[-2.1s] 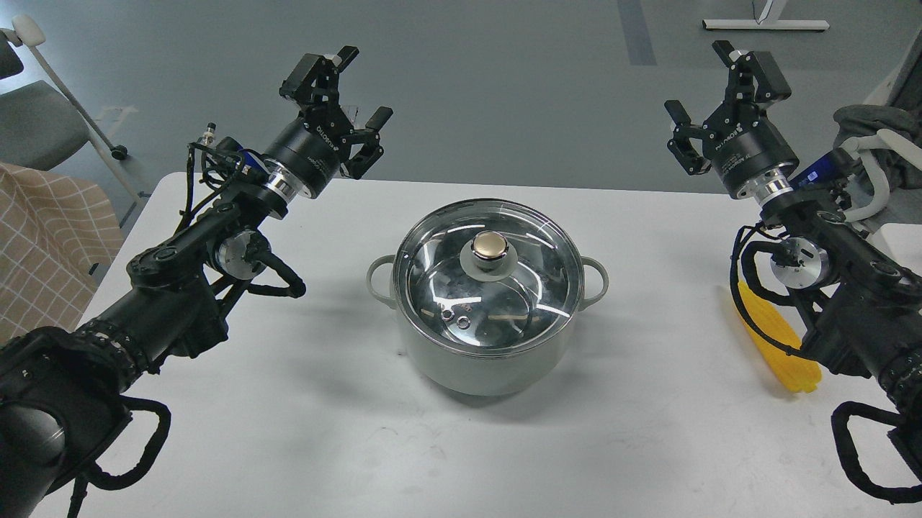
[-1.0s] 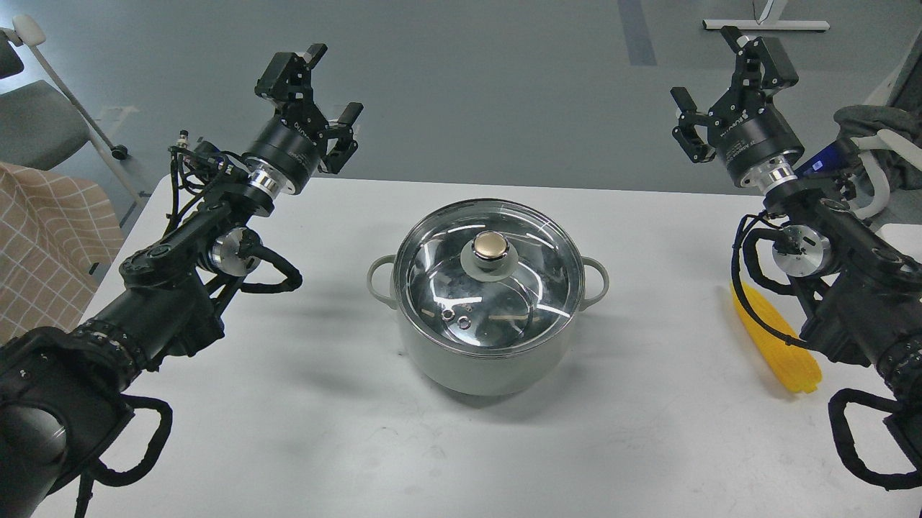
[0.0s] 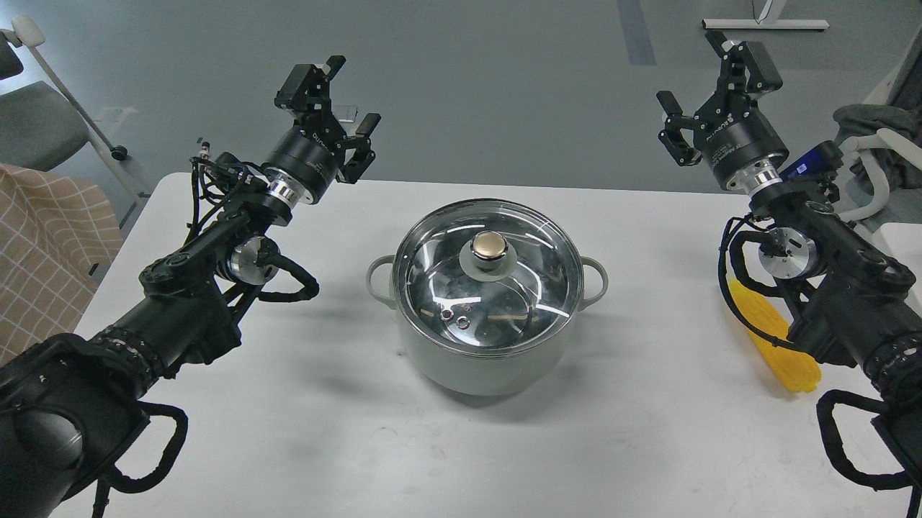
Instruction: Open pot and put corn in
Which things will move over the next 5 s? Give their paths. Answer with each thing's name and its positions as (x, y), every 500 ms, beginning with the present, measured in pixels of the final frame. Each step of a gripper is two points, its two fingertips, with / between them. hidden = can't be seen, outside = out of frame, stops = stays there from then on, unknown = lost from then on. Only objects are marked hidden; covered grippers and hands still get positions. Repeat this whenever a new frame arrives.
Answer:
robot's left gripper: (337, 62)/(373, 115) (334, 54)/(372, 107) (335, 52)/(373, 105) (332, 47)/(371, 101) (319, 23)/(361, 80) outside/(351, 22) (445, 7)/(416, 7) (517, 141)/(480, 86) (535, 243)/(507, 183) (515, 260)/(487, 207) (508, 272)/(479, 223)
robot's right gripper: (706, 40)/(660, 95) (702, 33)/(656, 89) (697, 31)/(650, 88) (694, 31)/(649, 88) (694, 30)/(649, 86) (717, 29)/(671, 86) (731, 34)/(685, 91) (748, 67)/(703, 121) (759, 84)/(715, 137) (757, 87)/(713, 140) (754, 90)/(710, 142)

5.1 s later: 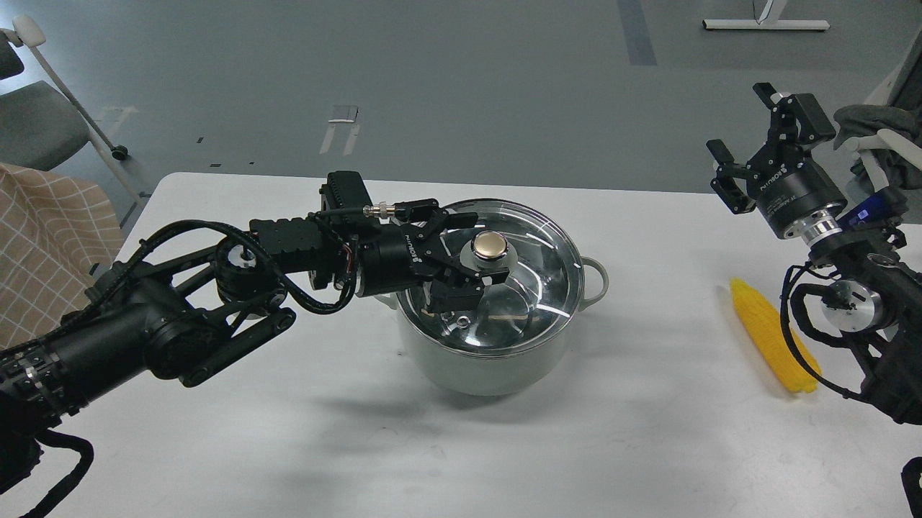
glass lid with gold knob: (488, 275) (488, 275) (488, 275) (445, 247) (384, 208) (324, 169) (263, 219) (224, 259) (222, 286) (226, 299) (230, 306)
robot's left gripper: (506, 274)/(477, 226) (505, 271)/(480, 230) (506, 262)/(488, 233) (505, 257)/(492, 236) (499, 210)/(486, 185) (345, 155)/(329, 130) (278, 191)/(258, 173) (235, 235)/(212, 222) (230, 268)/(207, 258) (231, 281)/(208, 271) (241, 289)/(215, 279)
robot's right gripper: (754, 90)/(710, 143) (754, 92)/(710, 144) (753, 93)/(710, 145) (753, 93)/(709, 145) (753, 94)/(710, 146) (750, 96)/(706, 148) (752, 99)/(709, 151) (750, 101)/(707, 153) (748, 104)/(706, 156) stops

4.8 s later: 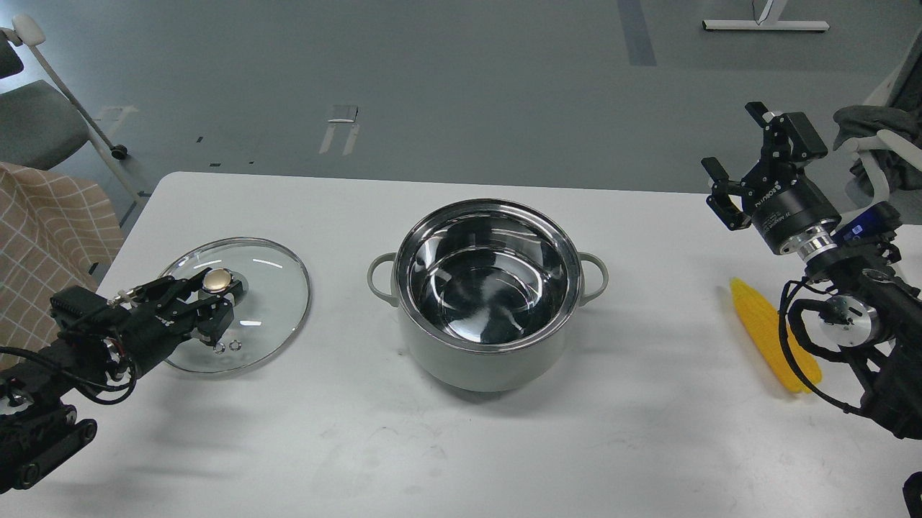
yellow corn cob: (775, 337) (775, 337) (775, 337) (775, 337) (775, 337) (775, 337) (773, 328) (771, 320) (753, 257) (628, 136) (517, 190)
robot's left gripper: (239, 287)/(215, 277) (244, 297)/(199, 280) (228, 250)/(179, 237) (227, 66)/(191, 81) outside/(287, 35) (320, 4)/(308, 44) (321, 8)/(308, 48) (319, 9)/(306, 48) (323, 9)/(310, 48) stops
robot's right gripper: (746, 109)/(705, 160) (747, 110)/(706, 161) (752, 105)/(710, 156) (812, 43)/(776, 102) (759, 181)/(794, 195) (766, 296)/(815, 288) (753, 331)/(798, 323) (753, 338)/(760, 337) (759, 257)/(759, 257) (632, 141)/(632, 141) (513, 206)/(513, 206)

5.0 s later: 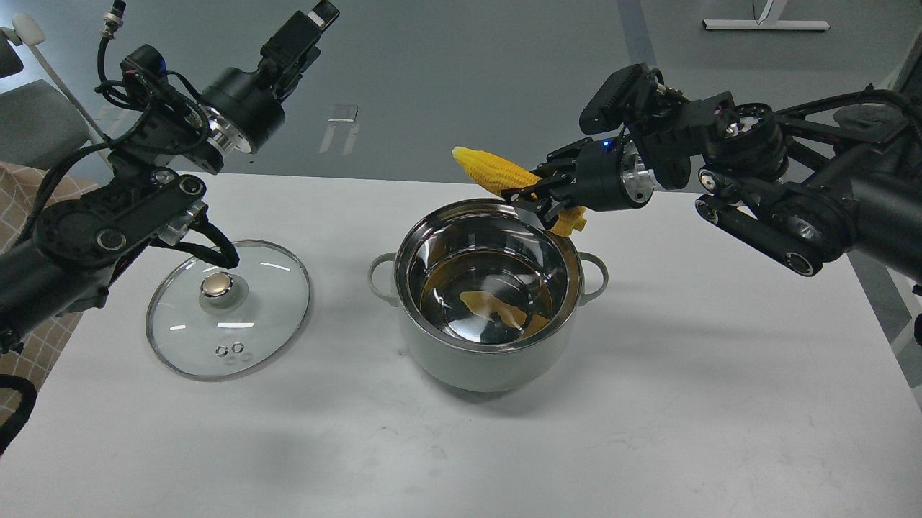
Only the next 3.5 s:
yellow corn cob: (519, 189) (483, 244) (495, 263) (484, 272) (484, 292) stops
robot's left gripper: (328, 8)/(314, 47) (328, 9)/(315, 48) (327, 6)/(313, 45) (323, 5)/(310, 45) (322, 5)/(309, 44) (323, 6)/(310, 45) (328, 15)/(316, 56) (323, 39)/(341, 95)
robot's right gripper: (514, 203)/(514, 203) (480, 253)/(481, 252) (494, 271)/(496, 269) (477, 286)/(487, 271) (474, 296)/(495, 262) (473, 243)/(507, 205) (561, 10)/(599, 26) (660, 16)/(647, 73)

